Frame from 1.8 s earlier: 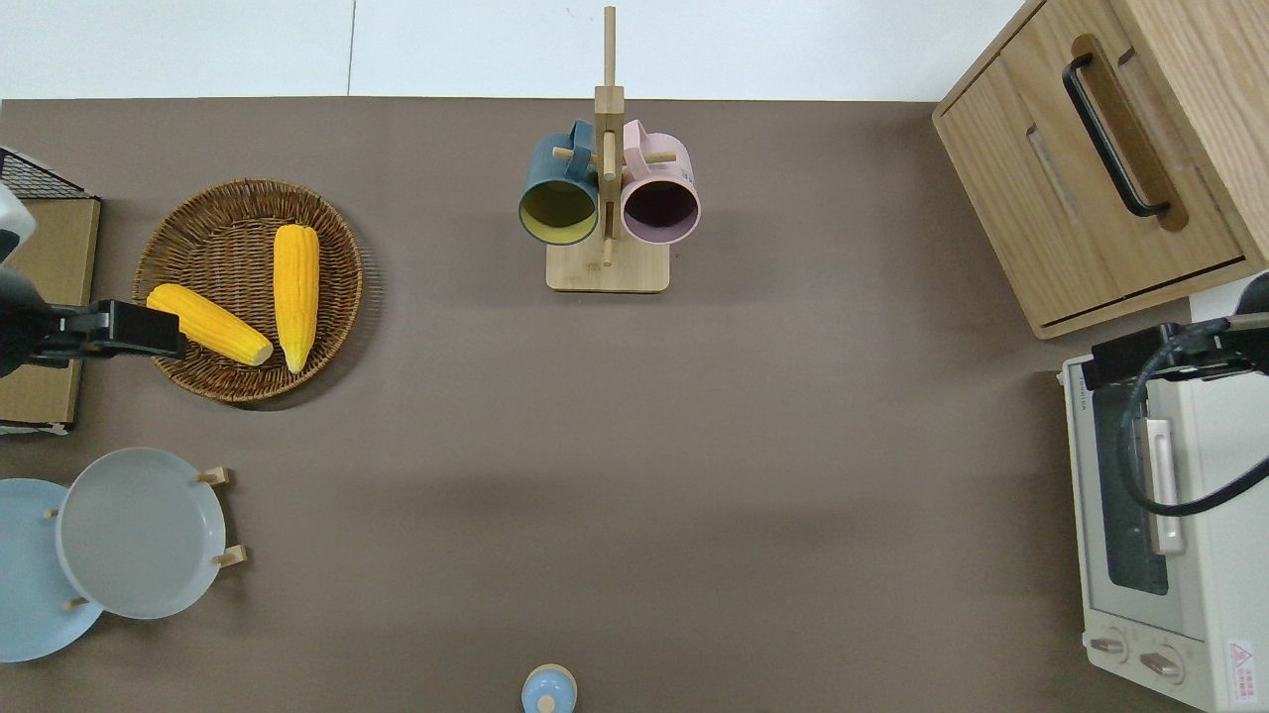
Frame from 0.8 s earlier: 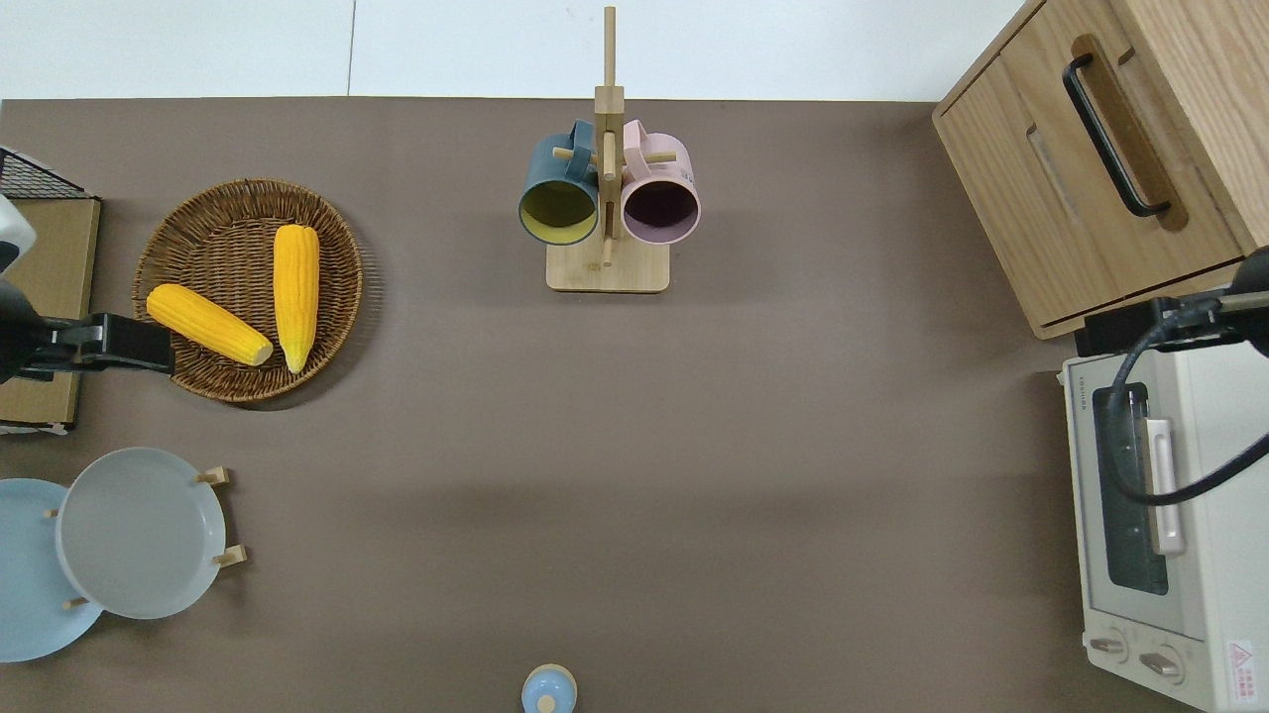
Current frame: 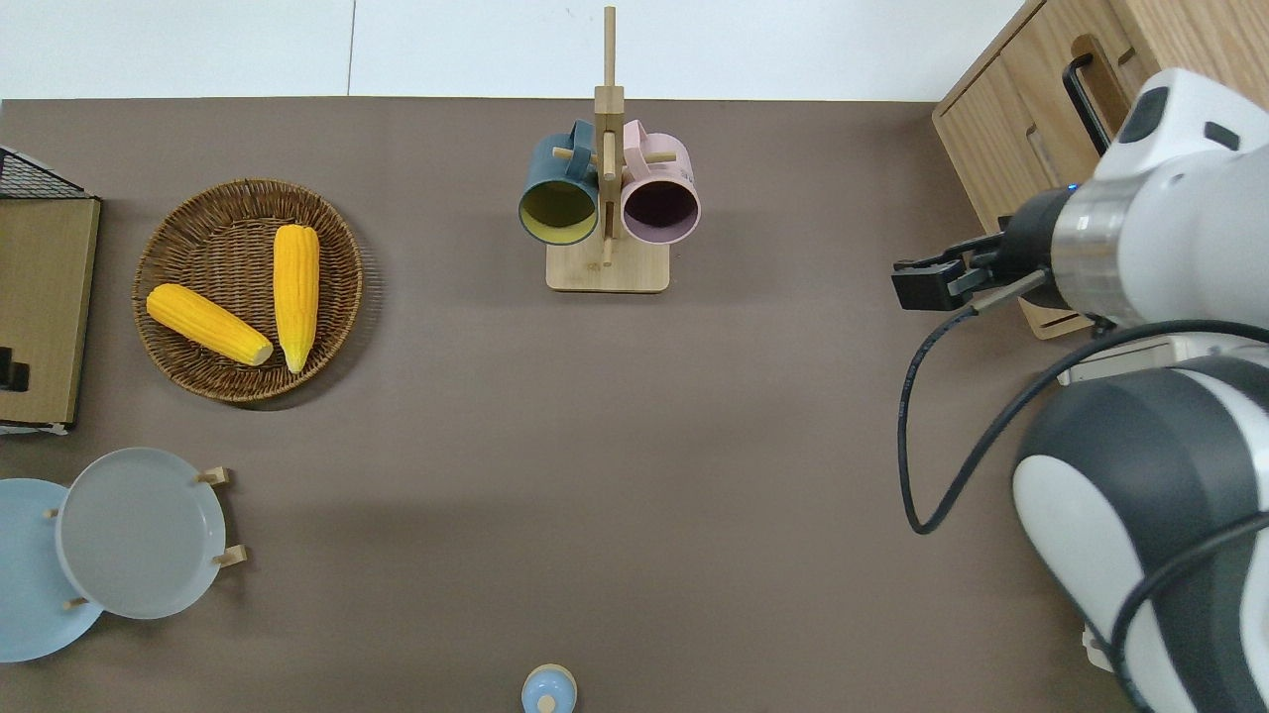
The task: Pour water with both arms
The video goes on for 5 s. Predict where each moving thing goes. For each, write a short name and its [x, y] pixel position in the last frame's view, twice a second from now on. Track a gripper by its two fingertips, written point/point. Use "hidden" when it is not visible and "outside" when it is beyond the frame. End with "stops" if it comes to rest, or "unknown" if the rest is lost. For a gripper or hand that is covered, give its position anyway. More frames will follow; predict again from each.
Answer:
right gripper: [898, 299]/[892, 273] [799, 299]/[793, 275] [746, 288]/[743, 267] [709, 271]/[708, 252] [675, 250]/[685, 239] [663, 242]/[682, 241] [666, 233]/[689, 236] [666, 227]/[691, 234] stops

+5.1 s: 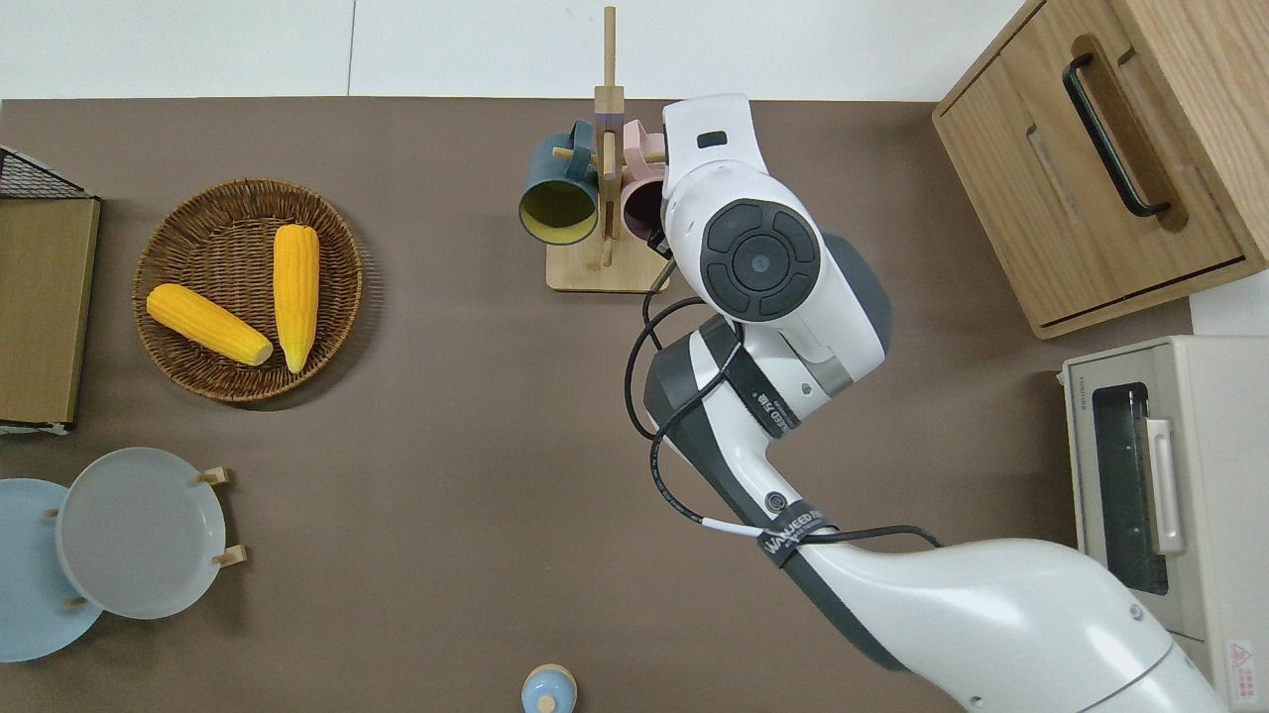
pink mug: [660, 190] [664, 192] [666, 192] [666, 192] [667, 192] [669, 192] [672, 192] [673, 192] [686, 191] [700, 190] [718, 189]
right gripper: [668, 218]/[688, 228] [676, 220]/[686, 228] [678, 220]/[688, 228] [680, 220]/[690, 228] [681, 220]/[691, 228] [683, 220]/[692, 228] [688, 218]/[698, 226] [691, 218]/[701, 226] [704, 216]/[714, 224] [718, 213]/[728, 221] [738, 211]/[748, 219]

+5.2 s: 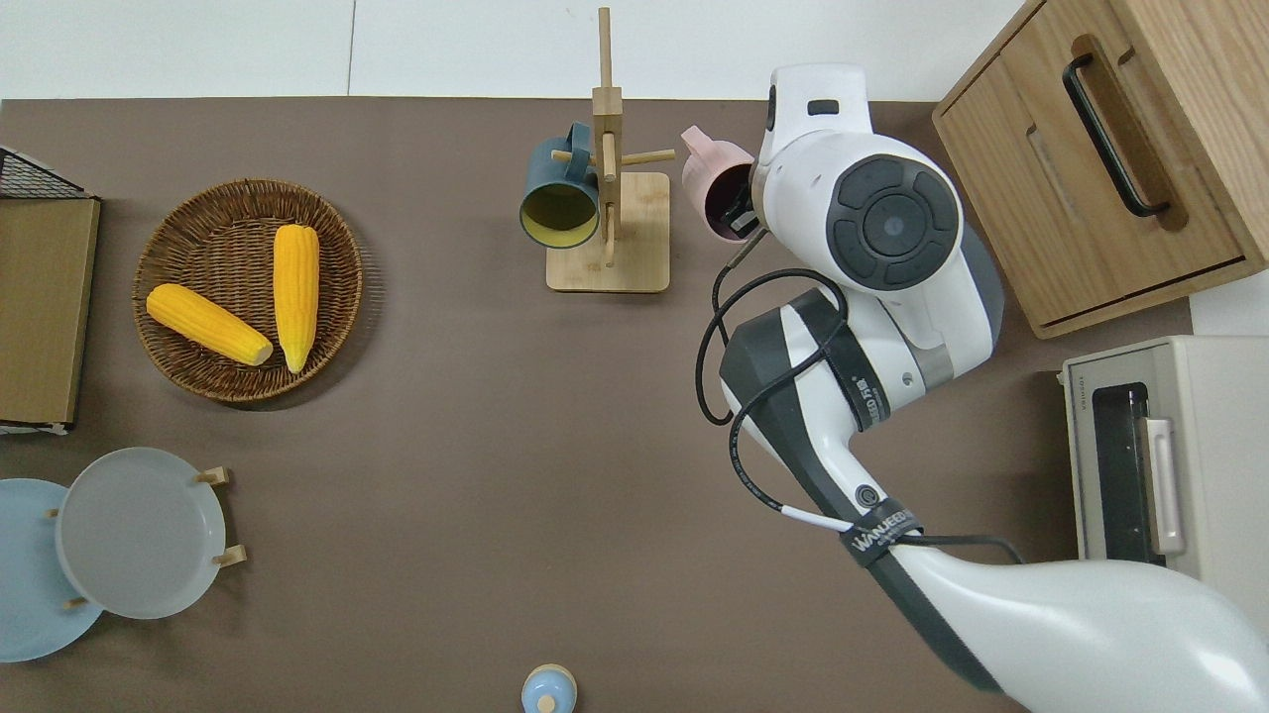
pink mug: [726, 188] [789, 188] [852, 219] [843, 288] [757, 338] [668, 376] [579, 414] [505, 435] [449, 450] [433, 450] [433, 447]
white and steel bottle: hidden hidden hidden hidden [9, 419] [46, 453] [83, 487] [108, 496] [131, 501] [138, 501] [143, 503]
left gripper: outside outside outside outside outside outside [127, 539]/[145, 481] [153, 550]/[173, 494] [177, 555]/[199, 500] [184, 555]/[206, 500] [187, 555]/[209, 501]
right gripper: [746, 210]/[755, 218] [811, 208]/[820, 216] [879, 233]/[891, 241] [879, 289]/[891, 297] [793, 337]/[805, 345] [699, 372]/[712, 375] [605, 406]/[619, 406] [530, 428]/[544, 428] [475, 445]/[489, 445] [458, 448]/[472, 448] [455, 445]/[472, 445]

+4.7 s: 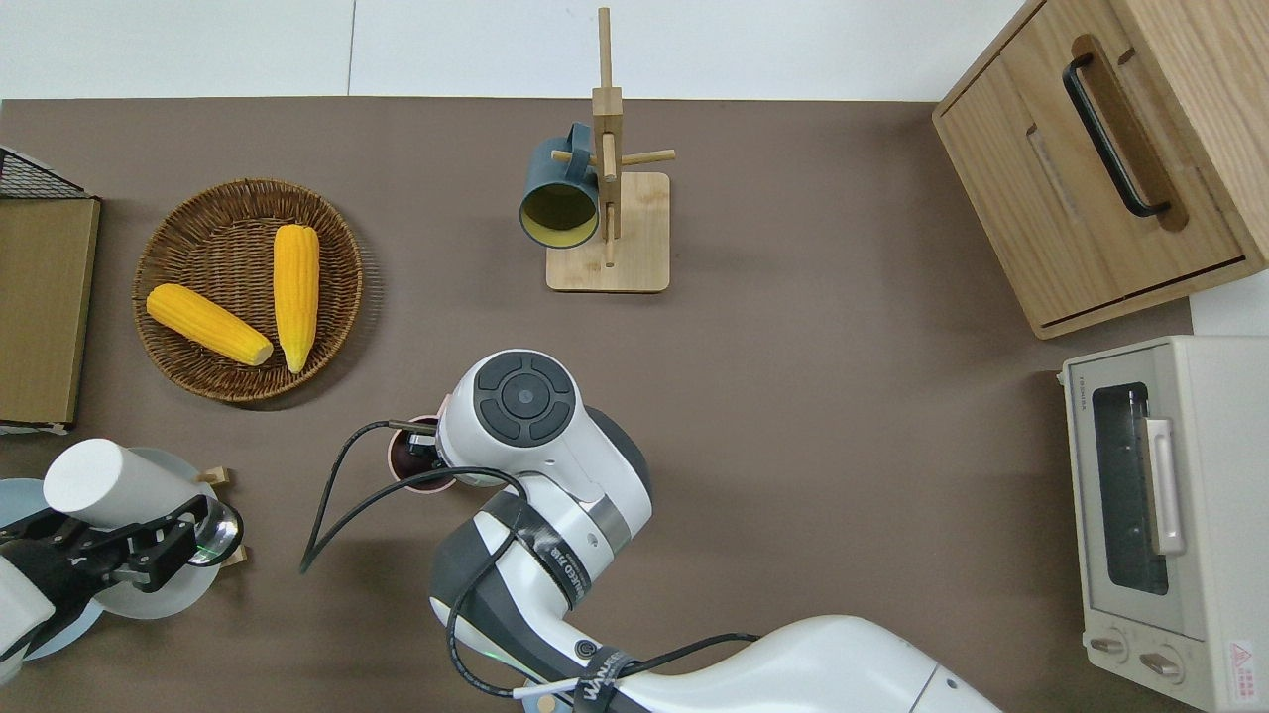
white and steel bottle: [139, 501] [145, 503] [153, 505] [172, 505] [205, 502] [254, 494] [295, 491] [326, 495] [358, 499] [371, 498] [362, 503]
left gripper: [184, 555]/[206, 501] [189, 555]/[211, 501] [196, 558]/[218, 503] [214, 558]/[236, 503] [245, 556]/[267, 501] [288, 550]/[310, 496] [325, 548]/[346, 496] [355, 552]/[374, 503] [385, 555]/[401, 509] [400, 549]/[412, 509] [394, 546]/[403, 515]
right gripper: [454, 448]/[468, 448] [455, 443]/[474, 443] [438, 436]/[474, 440] [422, 425]/[460, 430] [460, 403]/[496, 409] [664, 344]/[681, 333] [849, 319]/[852, 293] [947, 337]/[947, 311] [1045, 355]/[1043, 329] [1081, 364]/[1077, 338] [1079, 364]/[1075, 339]

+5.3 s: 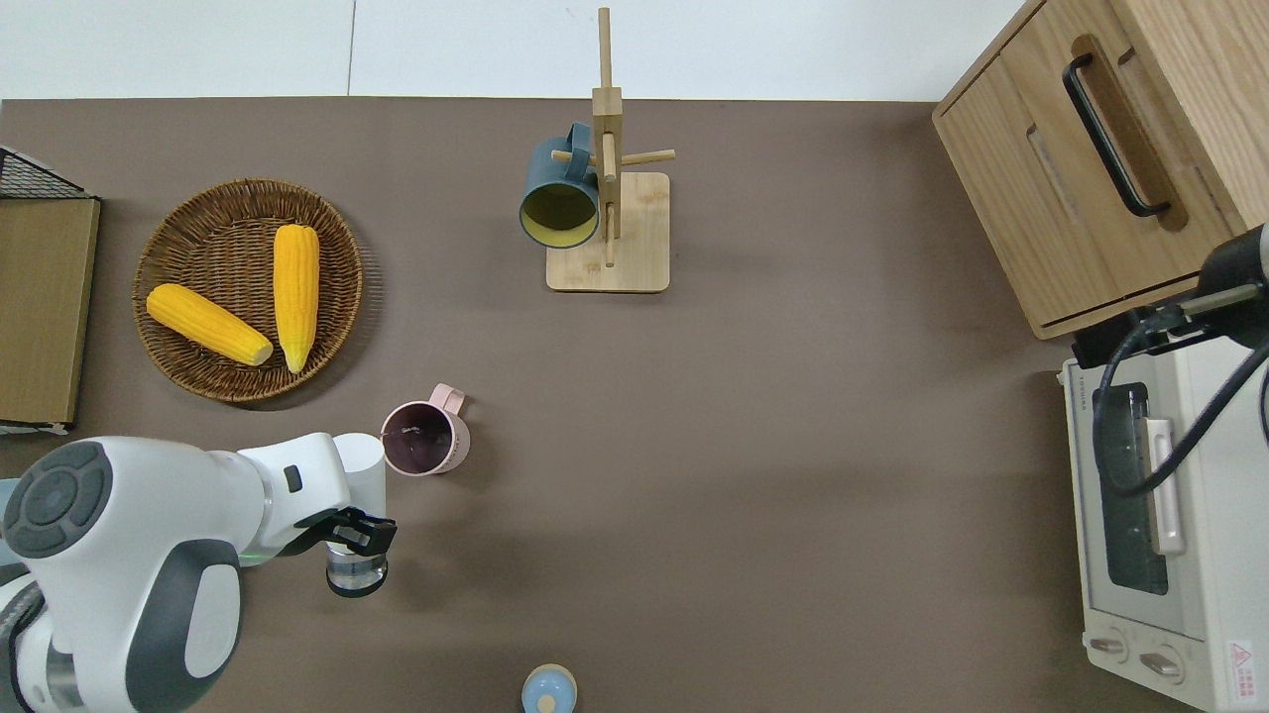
left gripper: [385, 549]/[395, 523] [388, 536]/[398, 514] [399, 537]/[407, 514] stops

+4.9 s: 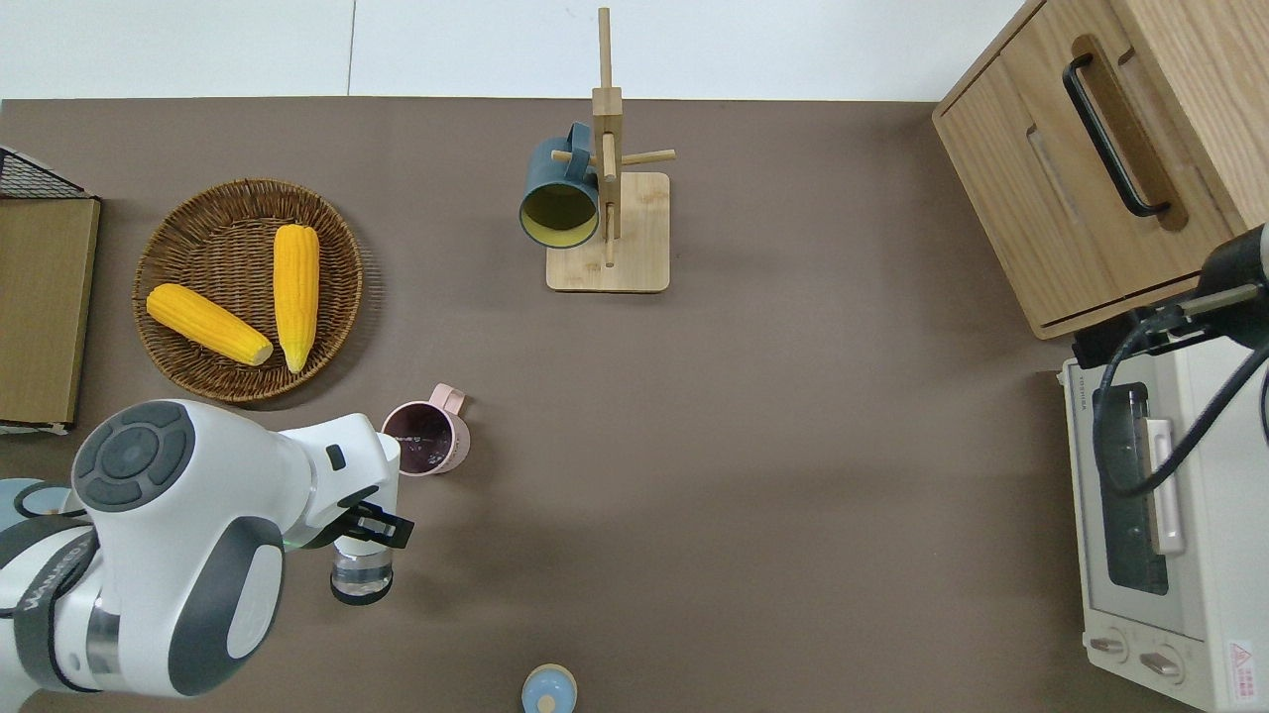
white and steel bottle: [363, 515] [367, 506] [352, 493] [333, 479] [263, 442] [186, 397] [81, 344] hidden hidden hidden hidden
left gripper: [403, 547]/[412, 523] [404, 543]/[414, 515] [389, 534]/[399, 501] [368, 523]/[379, 485] [302, 488]/[316, 443] [231, 450]/[245, 396] [131, 397]/[146, 338] outside outside outside outside

